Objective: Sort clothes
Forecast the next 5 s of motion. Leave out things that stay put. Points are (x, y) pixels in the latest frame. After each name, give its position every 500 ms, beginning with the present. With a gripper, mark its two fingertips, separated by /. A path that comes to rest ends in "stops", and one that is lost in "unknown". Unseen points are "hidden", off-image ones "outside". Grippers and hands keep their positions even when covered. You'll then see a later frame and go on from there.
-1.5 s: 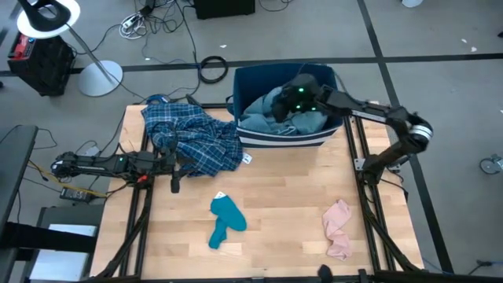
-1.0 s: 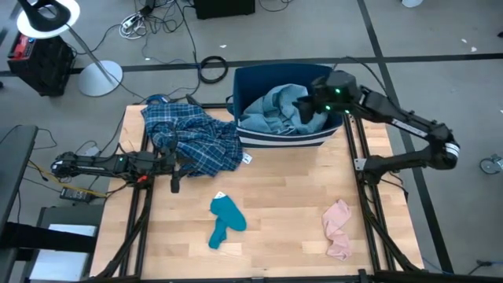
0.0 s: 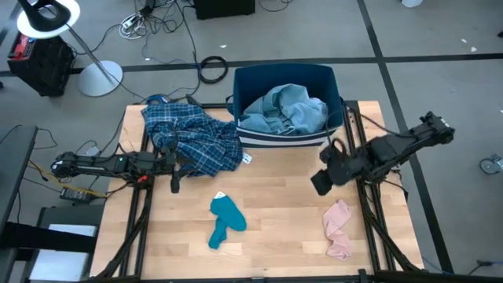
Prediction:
pink sock: (337, 230) (337, 230) (337, 230) (327, 216) (302, 180) (277, 143) (269, 127) (266, 116) (263, 107) stops
robot's right gripper: (313, 180)/(318, 176) (325, 199)/(332, 194) (327, 217)/(335, 213) (328, 221)/(329, 220) (309, 192)/(310, 192) (281, 138)/(281, 138) (274, 77)/(274, 77) (256, 103)/(258, 101) (265, 110)/(272, 105) (278, 106)/(284, 100) (260, 159)/(263, 150)

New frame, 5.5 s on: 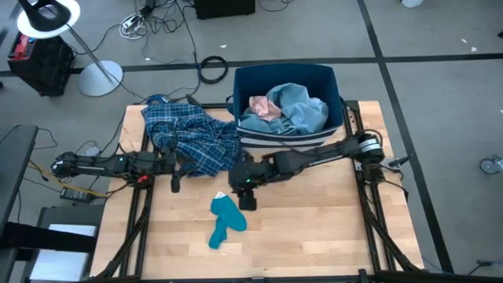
teal sock with white tag: (228, 212) (228, 212) (228, 212) (228, 212) (228, 212) (230, 210) (236, 194) (236, 160) (258, 117) (272, 99) (271, 104)
teal sock: (220, 227) (220, 227) (220, 227) (220, 227) (220, 227) (222, 224) (229, 212) stops
robot's left gripper: (197, 161)/(198, 168) (197, 161)/(198, 168) (197, 161)/(198, 168) (197, 161)/(198, 168) (197, 161)/(198, 168) (197, 161)/(198, 168) (197, 161)/(198, 168) (197, 160)/(198, 167) (198, 158)/(199, 166) (195, 150)/(196, 158) (189, 145)/(191, 153)
robot's right gripper: (233, 192)/(233, 182) (228, 206)/(227, 197) (225, 193)/(225, 185) (229, 201)/(228, 193) (230, 204)/(230, 196) (233, 200)/(233, 197) (236, 184)/(236, 184) (243, 156)/(243, 156) (269, 102)/(269, 102) (280, 96)/(281, 95) (278, 107)/(284, 99)

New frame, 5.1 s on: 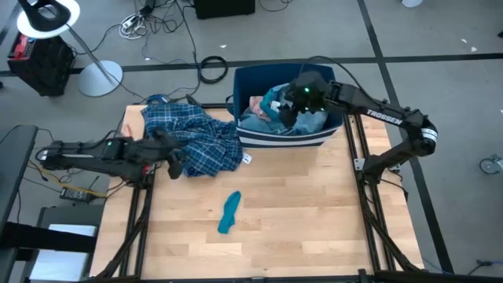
blue plaid shirt: (193, 138) (193, 138) (193, 138) (194, 138) (194, 137) (200, 133) (207, 129) (215, 125) (215, 129) stops
robot's left gripper: (189, 144)/(192, 152) (194, 139)/(198, 146) (197, 139)/(201, 145) (205, 144)/(205, 145) (202, 137)/(202, 137) (197, 124)/(197, 124) (206, 86)/(206, 86) (259, 61)/(259, 61) (279, 88)/(280, 89) (275, 103)/(276, 108) (263, 88)/(265, 94)
robot's right gripper: (278, 109)/(284, 100) (287, 136)/(291, 125) (290, 163)/(294, 152) (288, 171)/(291, 159) (291, 171)/(295, 161) (296, 178)/(300, 170) stops

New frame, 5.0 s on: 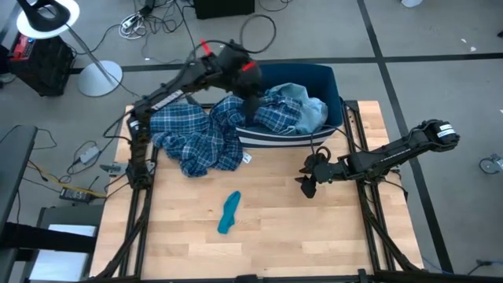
blue plaid shirt: (215, 130) (215, 130) (215, 130) (215, 130) (216, 130) (217, 130) (219, 130) (231, 122) (243, 114) (253, 110) (255, 124)
robot's left gripper: (263, 88)/(265, 94) (237, 92)/(239, 98) (221, 95)/(223, 102) (198, 127)/(201, 133) (203, 144)/(206, 149) (211, 155)/(213, 159) (220, 141)/(220, 141) (213, 96)/(213, 96) (239, 57)/(239, 57) (276, 62)/(276, 62) (275, 103)/(275, 103)

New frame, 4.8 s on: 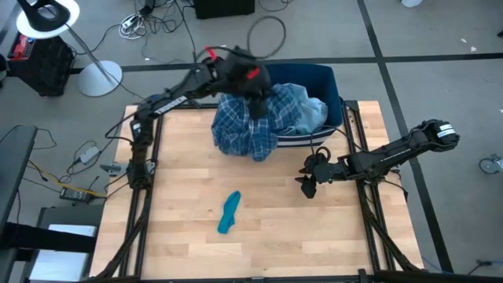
robot's left gripper: (273, 92)/(273, 92) (286, 113)/(286, 113) (289, 119)/(289, 121) (287, 110)/(289, 117) (271, 93)/(273, 101) (246, 90)/(247, 96) (216, 93)/(219, 99) (202, 118)/(205, 122) (209, 139)/(209, 139) (218, 145)/(218, 145) (232, 138)/(232, 138)

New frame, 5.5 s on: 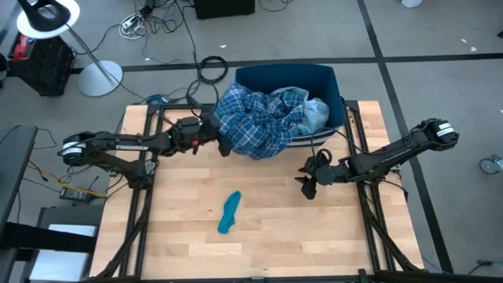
blue plaid shirt: (257, 121) (262, 122) (266, 123) stops
robot's left gripper: (237, 123)/(237, 123) (244, 104)/(244, 104) (278, 98)/(278, 98) (296, 103)/(296, 103) (288, 118)/(288, 118) (284, 111)/(284, 111) (269, 108)/(269, 108) (254, 111)/(254, 111) (228, 132)/(228, 132) (233, 152)/(233, 152) (248, 159)/(248, 159)

